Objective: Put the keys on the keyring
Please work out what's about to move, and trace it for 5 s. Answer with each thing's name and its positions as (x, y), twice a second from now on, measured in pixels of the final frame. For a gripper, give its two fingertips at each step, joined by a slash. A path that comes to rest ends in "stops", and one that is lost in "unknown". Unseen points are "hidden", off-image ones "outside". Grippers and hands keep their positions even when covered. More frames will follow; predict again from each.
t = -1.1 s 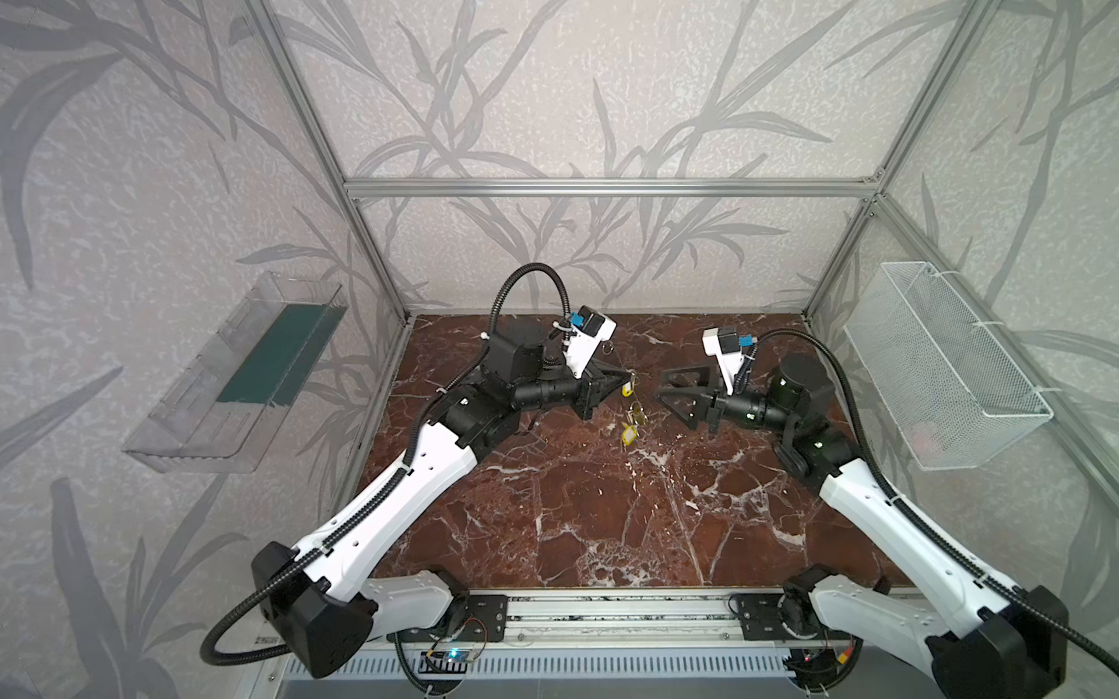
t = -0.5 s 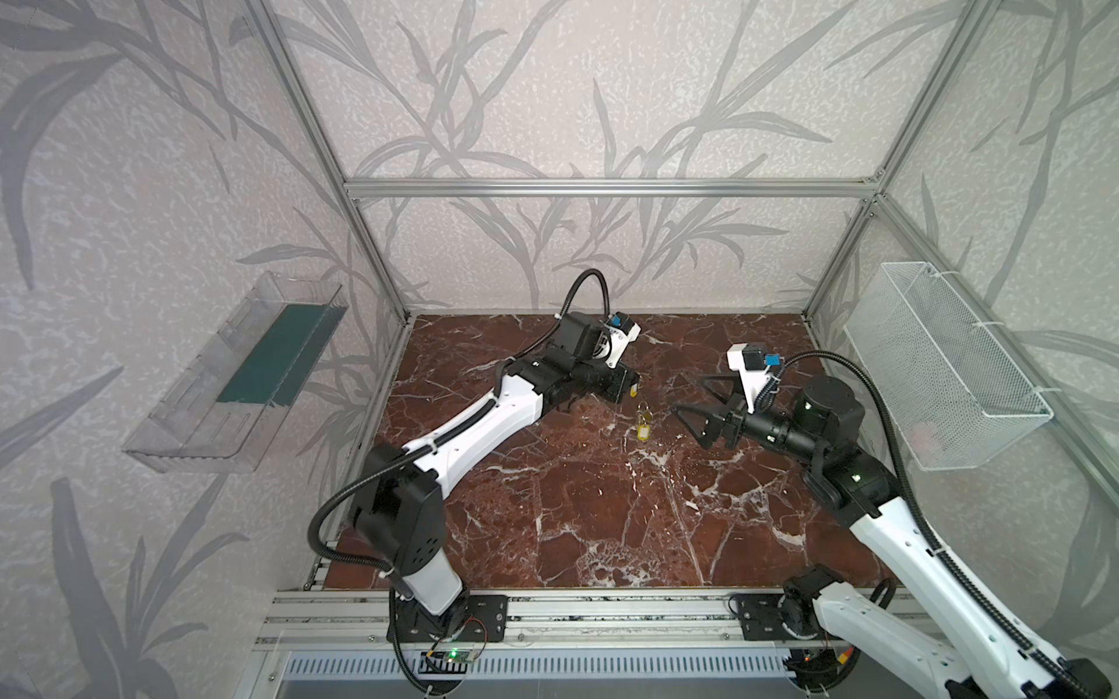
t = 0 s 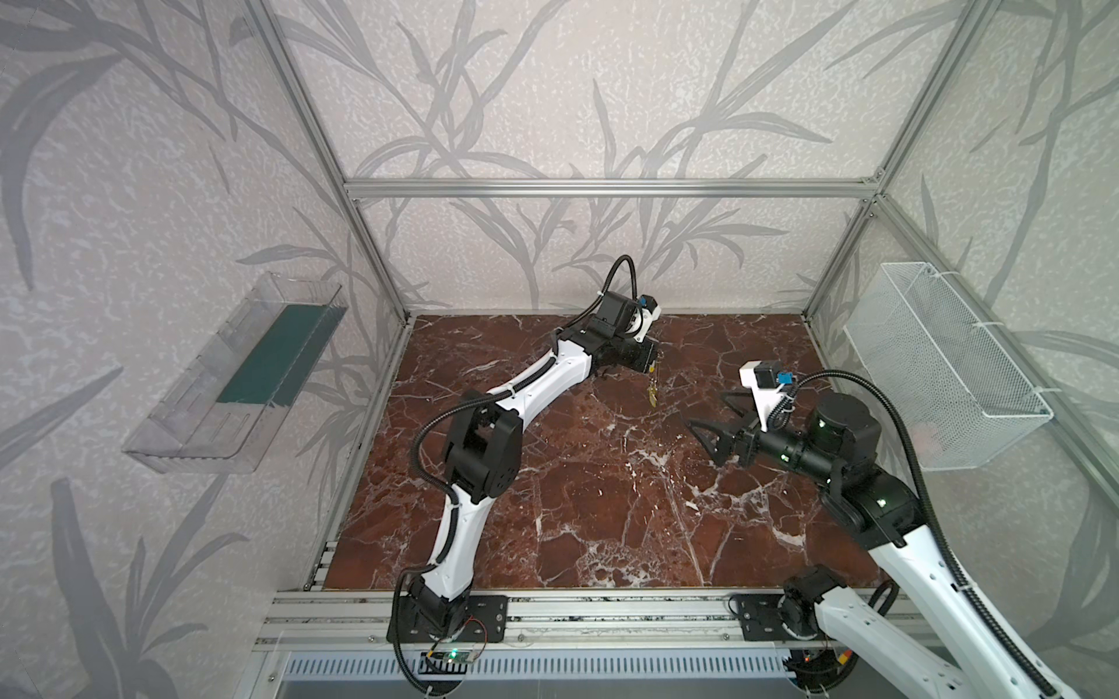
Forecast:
metal keyring plate: (652, 379) (621, 390) (614, 395) (609, 405) (603, 421) (594, 428) stops
key with yellow tag: (652, 397) (605, 395) (596, 395) (596, 405) (583, 434) (573, 452) stops
robot's left gripper: (655, 353)/(655, 353) (628, 372)/(628, 372) (617, 375)/(617, 375) (604, 392)/(604, 392) (589, 422)/(589, 422) (577, 448)/(578, 448) (556, 446)/(571, 448) (449, 407)/(496, 400) (451, 414)/(493, 409) (452, 422)/(497, 414) (426, 417)/(469, 409)
robot's right gripper: (688, 420)/(716, 395) (681, 423)/(709, 400) (677, 420)/(703, 398) (675, 420)/(701, 398) (670, 416)/(694, 395) (668, 415)/(691, 396) (670, 410)/(699, 394) (707, 404)/(751, 399) (709, 405)/(752, 402) (702, 404)/(744, 401) (720, 405)/(764, 404)

